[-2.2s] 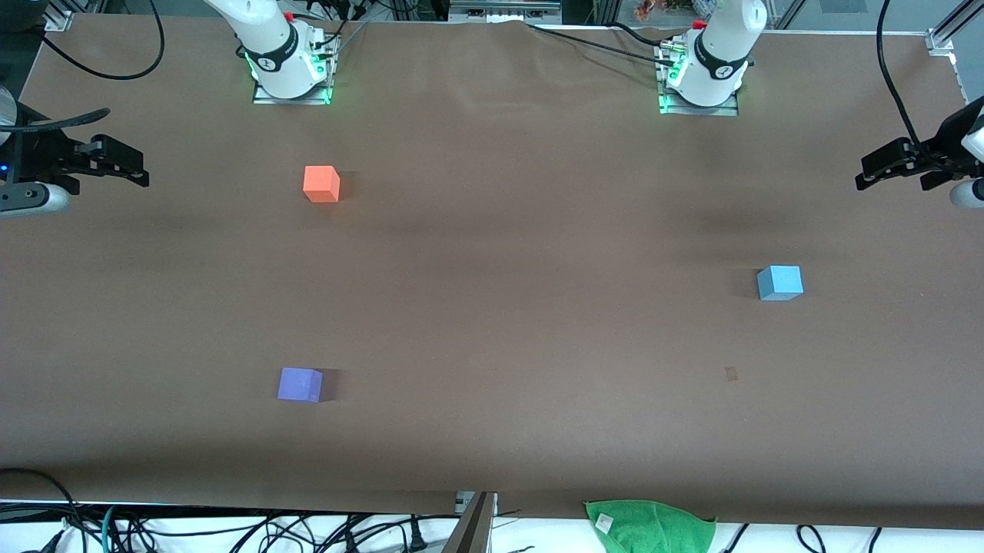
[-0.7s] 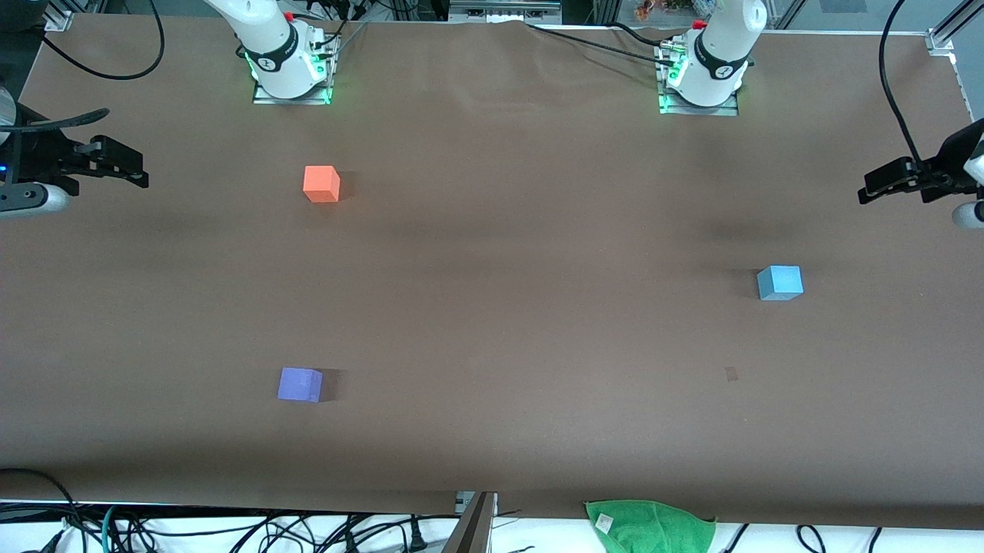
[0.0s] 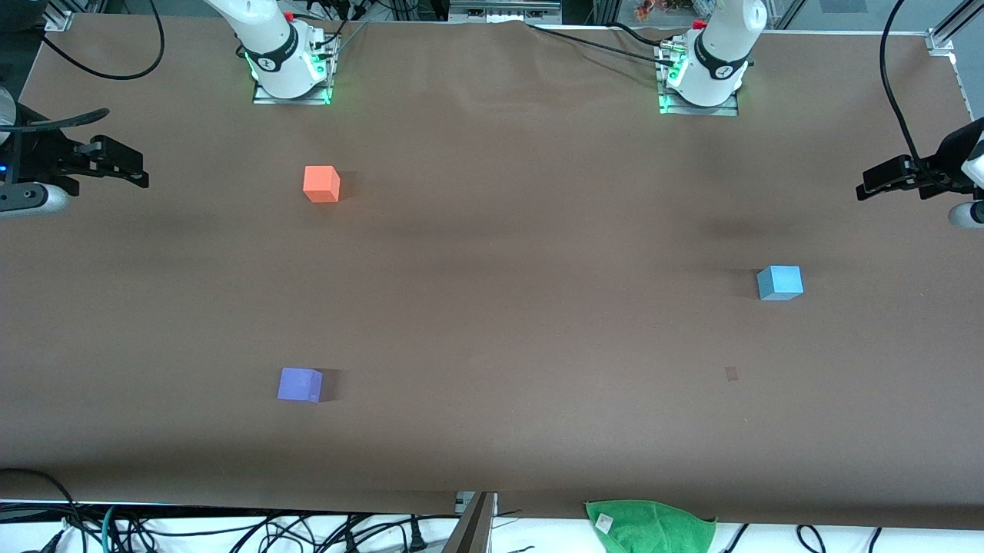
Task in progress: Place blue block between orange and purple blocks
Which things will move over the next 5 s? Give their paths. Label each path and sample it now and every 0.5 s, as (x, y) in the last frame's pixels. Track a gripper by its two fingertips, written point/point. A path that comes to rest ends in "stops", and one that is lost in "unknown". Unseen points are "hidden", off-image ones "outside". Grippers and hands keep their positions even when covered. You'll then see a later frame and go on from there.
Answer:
light blue block: (780, 283) (780, 283) (780, 283) (780, 283) (780, 283) (780, 283) (780, 283) (789, 280) (763, 274) (667, 259) (601, 246)
robot's left gripper: (861, 194)/(918, 192) (873, 192)/(932, 189) (837, 223)/(889, 220) (790, 262)/(833, 261) (772, 275)/(812, 277) (768, 280)/(807, 281) (766, 280)/(797, 280) (775, 282)/(801, 281) (766, 269)/(795, 269) (650, 252)/(680, 252) (529, 236)/(556, 236)

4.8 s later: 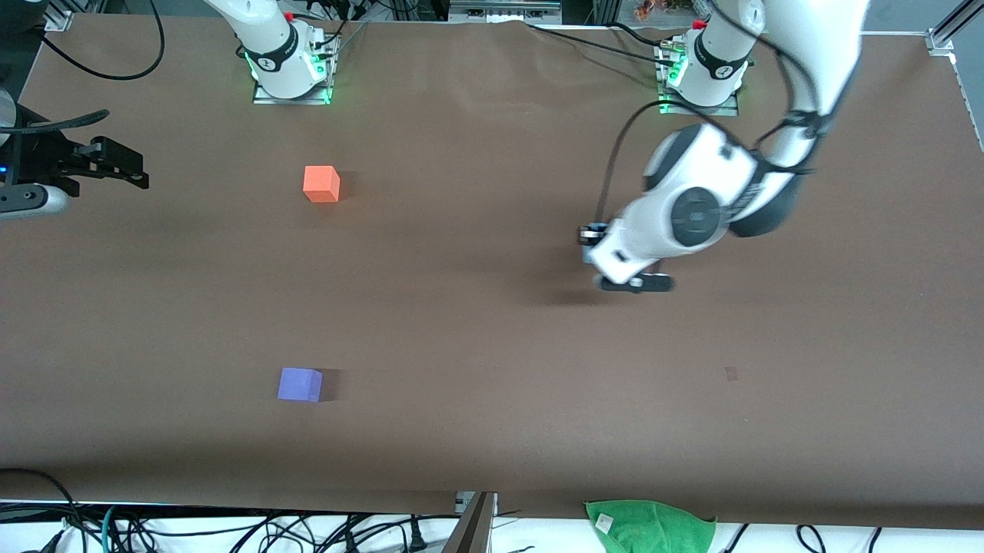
light blue block: (601, 246) hidden hidden hidden (503, 249) stops
robot's left gripper: (586, 239)/(615, 240) (493, 244)/(519, 243) (489, 246)/(514, 245) (482, 257)/(522, 254) (518, 241)/(563, 238) (634, 275)/(682, 262) (751, 295)/(794, 272) (775, 239)/(825, 227) (798, 205)/(853, 201) (820, 201)/(878, 197) (824, 199)/(883, 195)
robot's right gripper: (81, 190)/(144, 183) (81, 190)/(144, 183) (77, 189)/(141, 183) (86, 196)/(147, 189) (116, 207)/(175, 199) (143, 212)/(200, 201) (239, 247)/(293, 234) (357, 255)/(408, 250) (430, 265)/(476, 262) (469, 249)/(511, 246) (482, 243)/(523, 240)

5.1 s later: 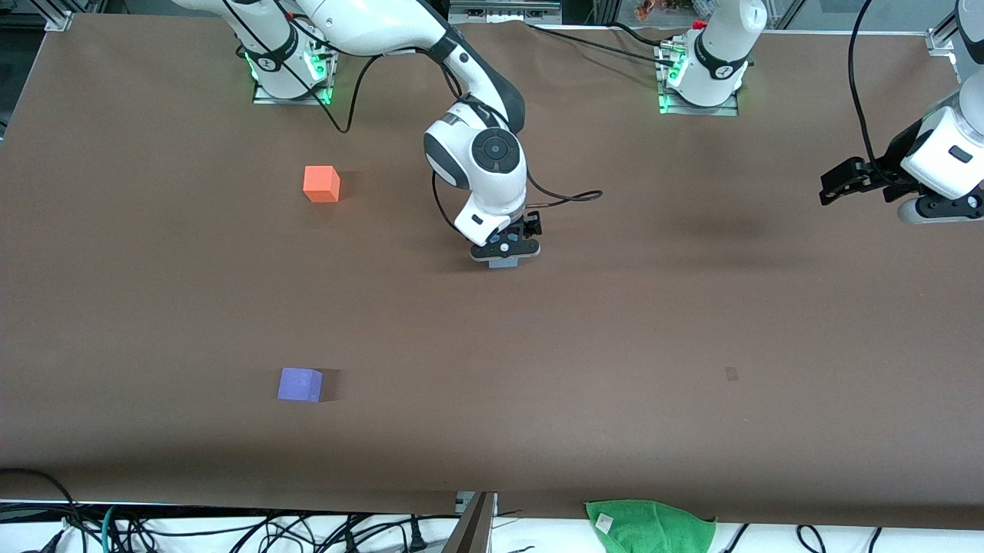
light blue block: (503, 249) (503, 249) (503, 249) (503, 249) (495, 261) (414, 271) (317, 278) (303, 271) (306, 270) stops
robot's right gripper: (482, 243)/(523, 240) (481, 245)/(521, 242) (483, 248)/(522, 244) (489, 249)/(514, 247) (482, 259)/(507, 257) (396, 272)/(425, 271) (297, 275)/(325, 273) (287, 267)/(314, 268) (291, 262)/(316, 263) stops

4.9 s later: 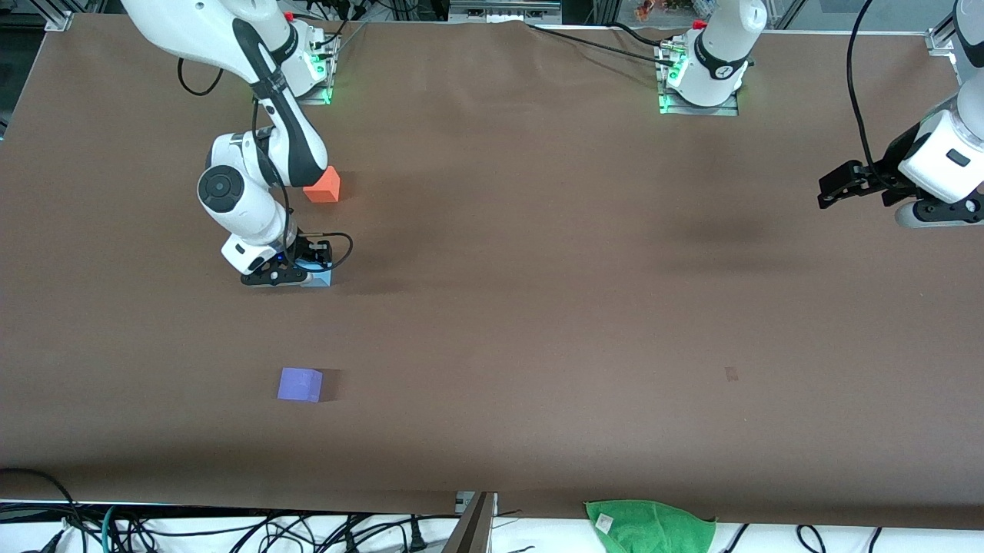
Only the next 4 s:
robot's right gripper: (297, 267)/(322, 265) (289, 270)/(327, 267) (283, 275)/(324, 271) (254, 266)/(299, 262) (203, 246)/(256, 241) (156, 219)/(214, 216) (129, 182)/(190, 179) (78, 152)/(144, 152) (95, 152)/(160, 150)

